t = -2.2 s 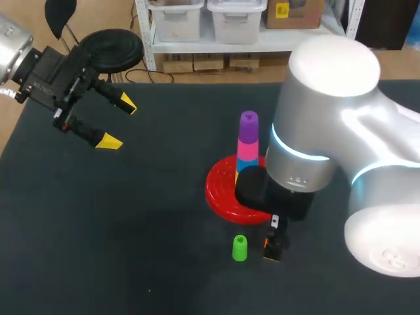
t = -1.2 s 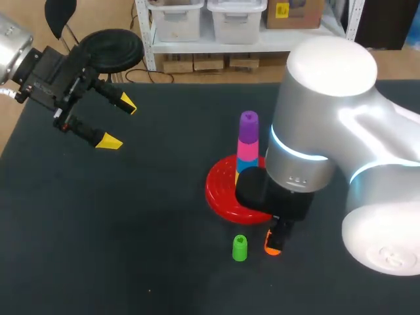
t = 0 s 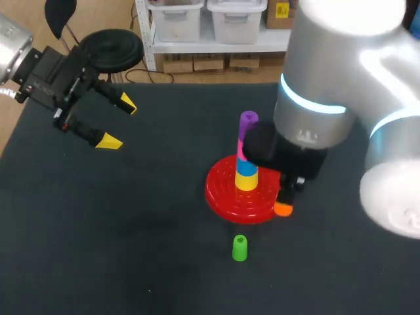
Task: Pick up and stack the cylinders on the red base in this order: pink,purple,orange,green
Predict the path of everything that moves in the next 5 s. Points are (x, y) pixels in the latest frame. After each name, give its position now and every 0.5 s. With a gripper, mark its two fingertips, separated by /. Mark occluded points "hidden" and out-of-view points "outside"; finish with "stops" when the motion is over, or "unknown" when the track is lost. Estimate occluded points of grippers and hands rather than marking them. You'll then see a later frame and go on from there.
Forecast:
orange cylinder: (284, 202) (272, 157) (260, 111) (254, 95) (252, 100) (249, 105) (249, 107) stops
robot's right gripper: (283, 202)/(286, 190) (286, 128)/(288, 115) (259, 94)/(261, 82) (253, 95)/(255, 83) (250, 100)/(252, 88) (248, 103)/(250, 92) (248, 106)/(250, 95) (250, 107)/(252, 96) (251, 108)/(253, 97) (251, 108)/(252, 98) (249, 111)/(251, 96)

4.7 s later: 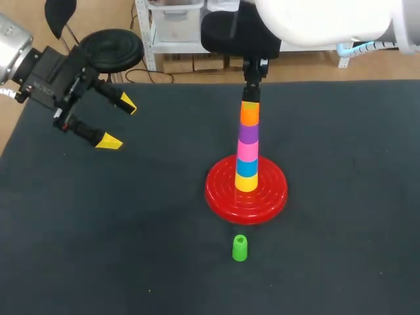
robot's right gripper: (250, 107)/(251, 97) (247, 115)/(249, 89) (254, 114)/(259, 77) (262, 140)/(267, 98) (258, 186)/(263, 142) (257, 220)/(265, 178) (245, 254)/(252, 210) (241, 272)/(248, 228) (237, 276)/(242, 232) stops

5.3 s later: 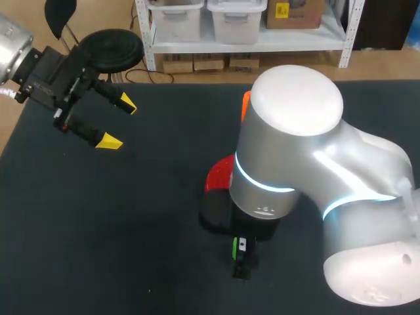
green cylinder: (240, 248) (240, 252) (239, 251) (248, 193) (257, 135) (259, 100) (257, 80) (252, 77) (254, 81) stops
robot's right gripper: (239, 272)/(241, 229) (240, 257)/(241, 242) (239, 255)/(240, 242) (238, 216)/(240, 204) (258, 143)/(260, 130) (263, 87)/(266, 73) (259, 75)/(261, 62) (252, 77)/(254, 66) (254, 82)/(256, 72) (253, 87)/(255, 77) (255, 85)/(257, 75)

